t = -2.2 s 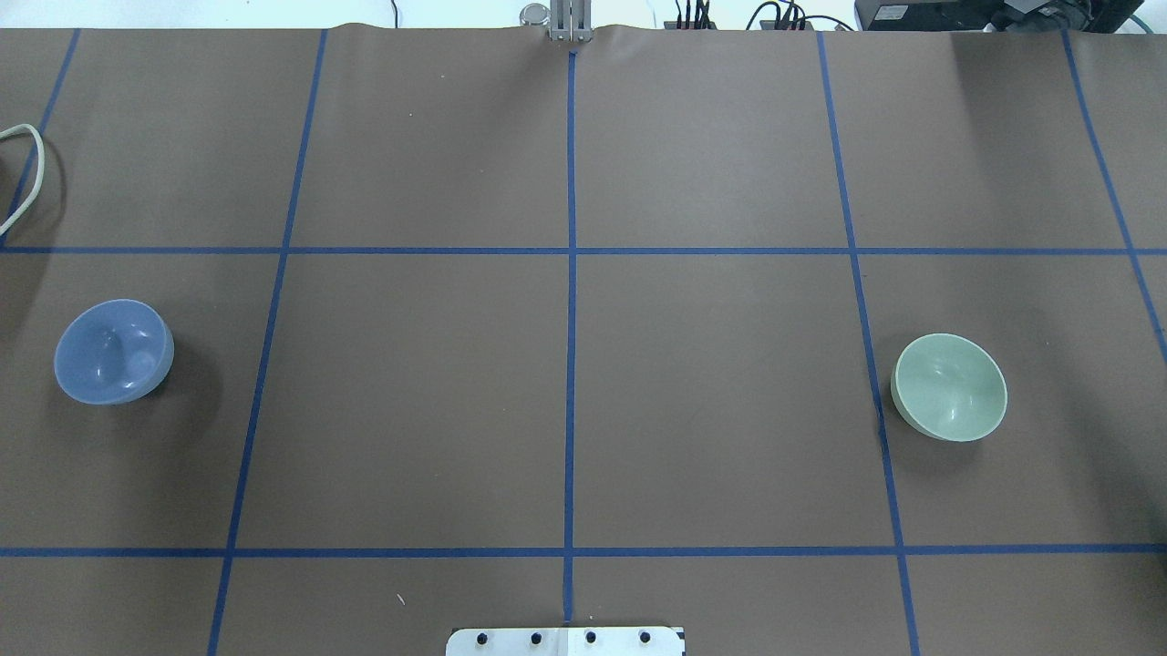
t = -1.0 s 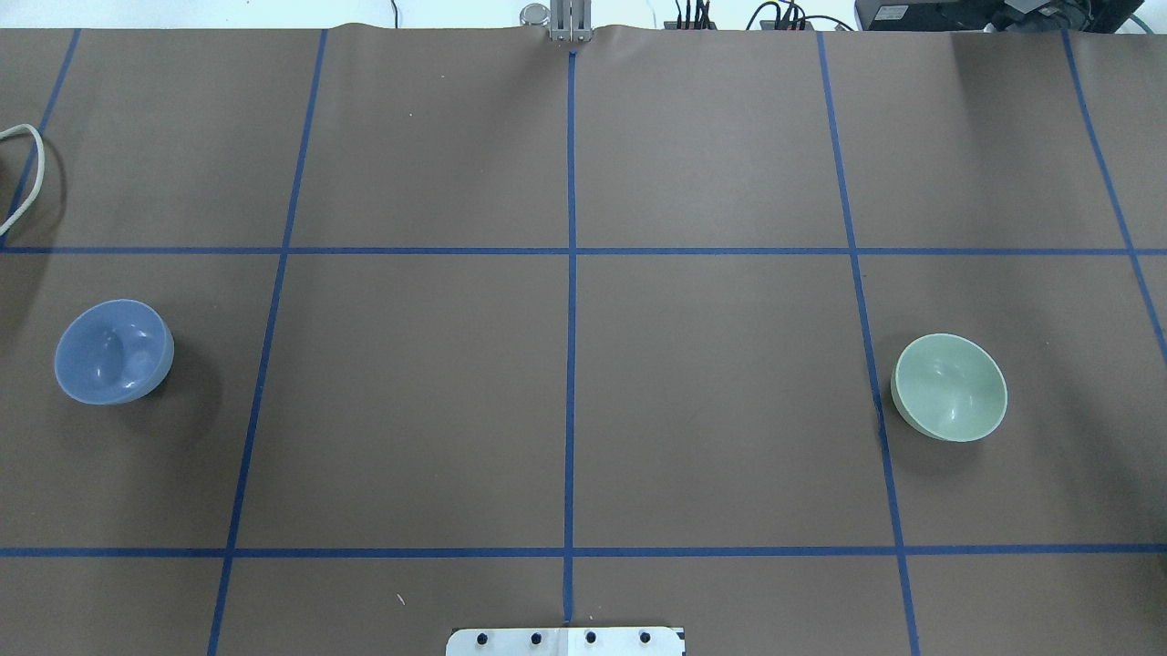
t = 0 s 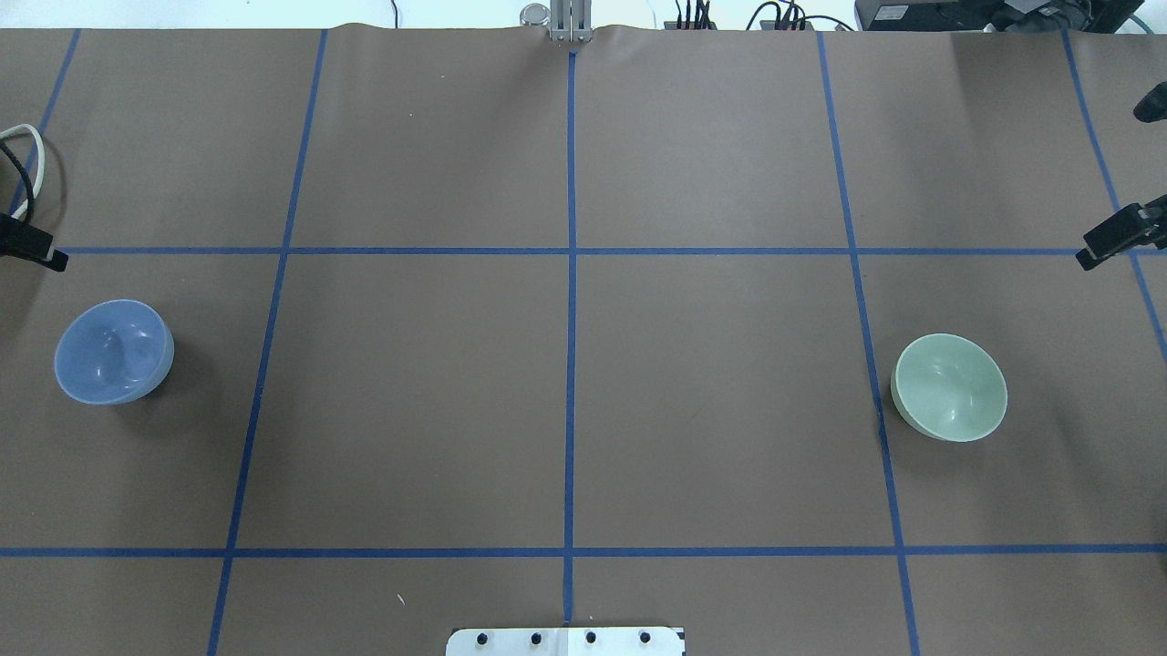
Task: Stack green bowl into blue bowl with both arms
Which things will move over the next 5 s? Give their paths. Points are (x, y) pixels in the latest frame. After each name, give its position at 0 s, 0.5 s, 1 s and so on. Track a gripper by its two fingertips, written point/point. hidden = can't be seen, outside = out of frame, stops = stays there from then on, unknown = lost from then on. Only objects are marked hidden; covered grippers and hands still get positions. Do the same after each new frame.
blue bowl: (115, 352) (115, 352) (115, 352) (115, 352) (115, 352) (118, 351) (162, 327) (279, 268) (412, 283) (515, 302) (549, 316)
robot's left gripper: outside/(63, 264) (9, 292)/(71, 295) (8, 321)/(67, 326) (14, 335)/(67, 339) (46, 353)/(90, 355) (69, 359)/(86, 360) (110, 336)/(113, 336) (237, 282)/(240, 281) (381, 301)/(383, 300) (467, 323)/(470, 322) (499, 334)/(501, 333)
robot's right gripper: (1087, 262)/(1154, 242) (1055, 276)/(1117, 256) (1018, 297)/(1075, 276) (1001, 329)/(1052, 304) (970, 358)/(1019, 332) (960, 362)/(1008, 336) (956, 362)/(1004, 336) (954, 364)/(1002, 338) (954, 365)/(998, 341) (956, 365)/(991, 345) (959, 362)/(980, 350)

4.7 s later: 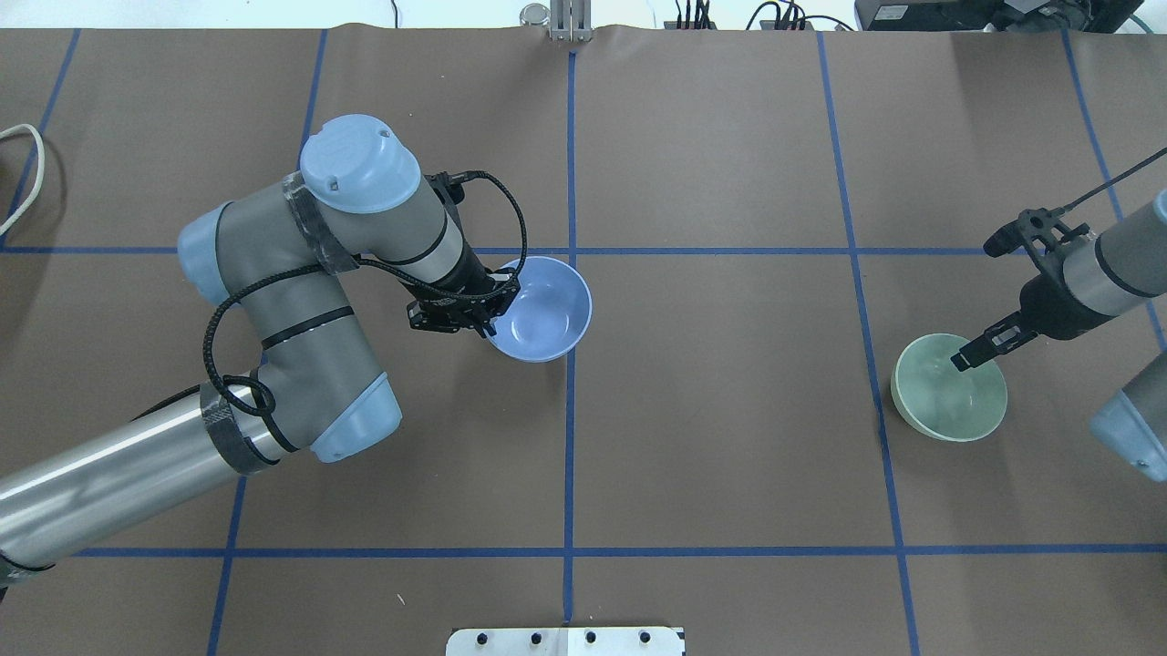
green bowl: (948, 386) (948, 386) (945, 383) (934, 374) (917, 359) (871, 289) (765, 252) (632, 283) (560, 313) stops
robot's left gripper: (484, 328)/(487, 327) (501, 336)/(504, 335) (506, 338)/(509, 337) (493, 338)/(532, 325) (455, 285)/(519, 261) (377, 232)/(441, 211) (259, 184)/(324, 174) (158, 169)/(221, 173) (131, 175)/(194, 183) stops
robot's right gripper: (957, 364)/(987, 347) (963, 360)/(974, 353) (966, 358)/(972, 355) (966, 356)/(968, 355) (948, 343)/(950, 342) (924, 283)/(926, 282) (812, 241)/(815, 241) (669, 285)/(673, 285) (611, 315)/(614, 315) stops

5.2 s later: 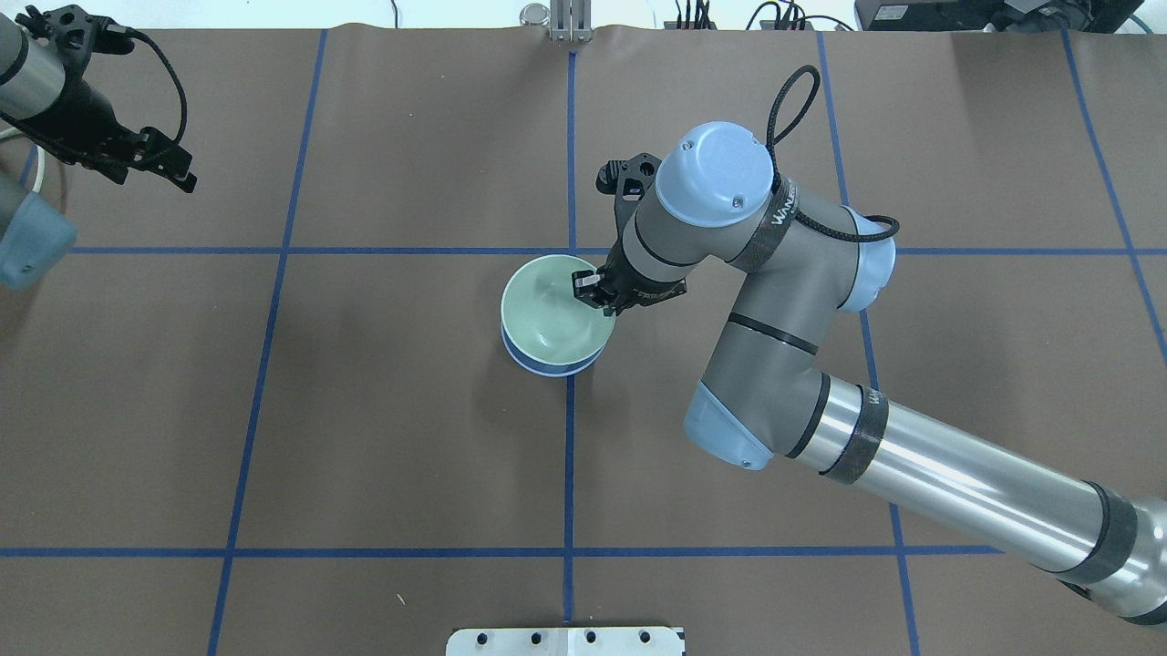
robot's left gripper: (126, 177)/(190, 185) (127, 177)/(191, 186) (127, 178)/(192, 186) (128, 177)/(192, 186) (127, 176)/(192, 185) (128, 177)/(192, 185) (107, 162)/(172, 170) outside/(50, 135) outside outside outside
robot's right gripper: (608, 310)/(611, 310) (608, 306)/(611, 305) (605, 308)/(609, 308) (600, 310)/(612, 309) (581, 294)/(643, 291) (617, 224)/(684, 228) (754, 199)/(810, 205) (905, 166)/(961, 164) (1094, 192)/(1160, 189) outside outside

